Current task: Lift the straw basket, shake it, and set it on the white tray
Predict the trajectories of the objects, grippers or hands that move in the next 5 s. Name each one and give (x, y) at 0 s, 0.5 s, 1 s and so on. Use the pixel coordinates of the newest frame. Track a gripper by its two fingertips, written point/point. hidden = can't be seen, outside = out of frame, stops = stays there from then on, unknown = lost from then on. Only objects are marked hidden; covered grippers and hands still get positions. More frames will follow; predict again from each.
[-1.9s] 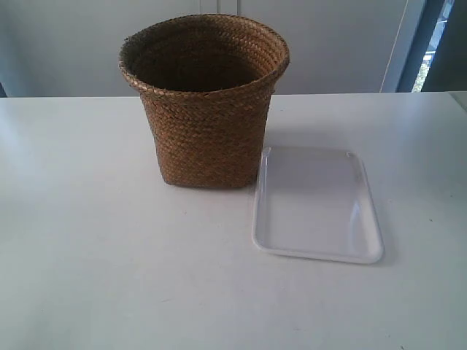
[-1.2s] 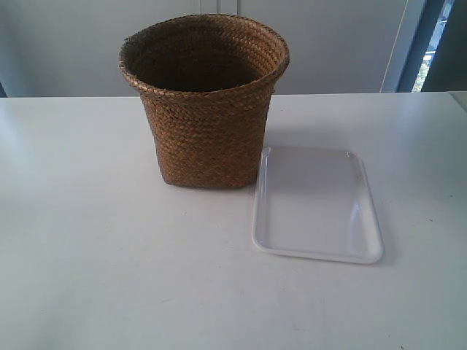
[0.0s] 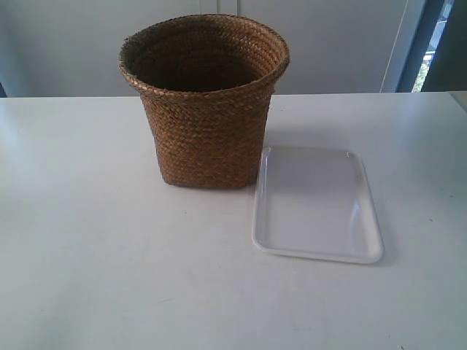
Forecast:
robot's left gripper: outside outside outside outside (25, 2)/(28, 1) (58, 10)/(73, 2) (104, 29)/(130, 16) (114, 50)/(143, 40) (117, 56)/(145, 46) (123, 62)/(151, 53) (124, 64)/(152, 55)
robot's right gripper: outside outside outside outside outside outside (301, 19)/(343, 28) (280, 31)/(320, 39) (264, 47)/(302, 59) (258, 52)/(296, 66) (262, 63)/(298, 75)

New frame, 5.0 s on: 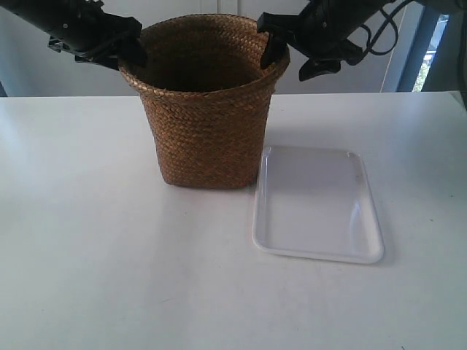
woven straw basket: (205, 99) (206, 99) (200, 91) (190, 90) (196, 106) (197, 130) (192, 149) (192, 152) (195, 153) (189, 151) (185, 161)
robot's left gripper: (124, 65)/(152, 56) (137, 62)/(145, 59) (138, 48)/(146, 45) (104, 46)/(114, 43) (115, 77)/(126, 76) (86, 104)/(98, 104) (90, 124)/(101, 123) (98, 120)/(110, 119) (113, 122)/(124, 122) (97, 72)/(108, 71) (107, 100)/(118, 99)
robot's right gripper: (261, 65)/(298, 77) (271, 77)/(277, 79) (264, 57)/(270, 58) (253, 56)/(261, 57) (265, 99)/(274, 99) (290, 132)/(299, 131) (281, 144)/(289, 143) (275, 150)/(283, 149) (269, 160)/(277, 158) (263, 116)/(271, 115) (251, 133)/(260, 131)

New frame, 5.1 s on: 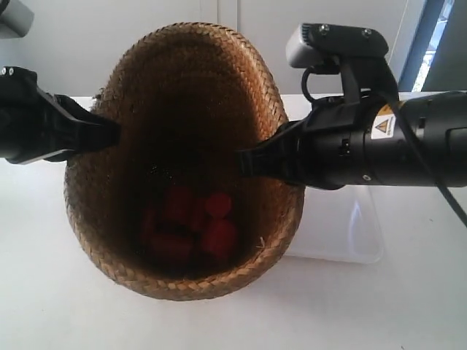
woven straw basket: (185, 163) (173, 96) (179, 144) (173, 113) (173, 86) (174, 58) (177, 94) (180, 130) (182, 112) (182, 114) (181, 96)
robot's left gripper: (111, 122)/(122, 121) (65, 13)/(76, 10) (102, 111)/(113, 111) (92, 91)/(103, 91) (68, 88)/(79, 88) (33, 18)/(44, 16) (74, 86)/(83, 84) (88, 92)/(98, 90) (80, 66)/(90, 64) (80, 68)/(89, 67) (66, 78)/(76, 77)
robot's right gripper: (252, 153)/(261, 152) (255, 67)/(265, 66) (251, 153)/(260, 151) (246, 135)/(255, 133) (256, 141)/(264, 139) (283, 42)/(293, 42) (273, 118)/(282, 118) (262, 129)/(271, 128) (267, 109)/(276, 108) (267, 114)/(277, 113) (278, 108)/(288, 108)

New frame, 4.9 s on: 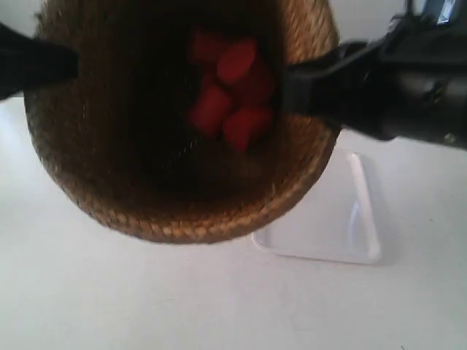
woven straw basket: (181, 92) (183, 110) (231, 82) (298, 91) (323, 106) (326, 112) (327, 117) (330, 120) (331, 121) (333, 121) (336, 122)
robot's left gripper: (54, 44)/(64, 43) (66, 70)/(75, 68) (118, 24)/(126, 19) (202, 60)/(213, 56) (242, 71)/(253, 68) (252, 76)/(262, 73) (253, 86)/(263, 84) (255, 88)/(265, 85) (253, 87)/(269, 84) (244, 82)/(283, 76) (240, 75)/(290, 67)
robot's right gripper: (286, 69)/(295, 68) (279, 105)/(289, 104) (330, 63)/(340, 63) (370, 61)/(379, 60) (402, 84)/(411, 84) (396, 89)/(405, 88) (396, 97)/(404, 96) (399, 103)/(407, 102) (393, 103)/(410, 101) (376, 100)/(422, 95) (372, 79)/(429, 72)

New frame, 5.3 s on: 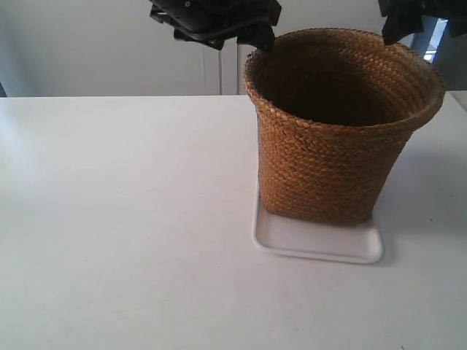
robot's left gripper: (231, 45)/(284, 37) outside outside outside (30, 224)/(33, 226) (30, 224)/(33, 226) outside outside outside stops
robot's right gripper: (387, 42)/(448, 35) (411, 1)/outside outside outside (450, 174)/(450, 174) (450, 174)/(450, 174) (450, 174)/(450, 174) (450, 174)/(450, 174) (450, 174)/(450, 174) (450, 174)/(450, 174) outside

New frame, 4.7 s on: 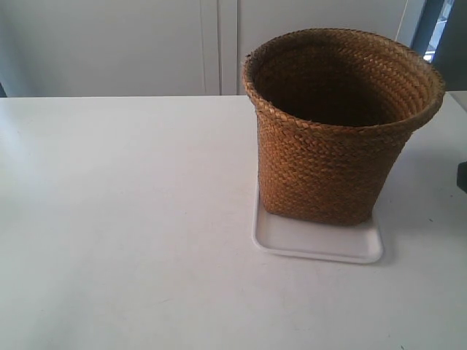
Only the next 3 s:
robot's right gripper: (462, 177)/(462, 177) outside outside stops

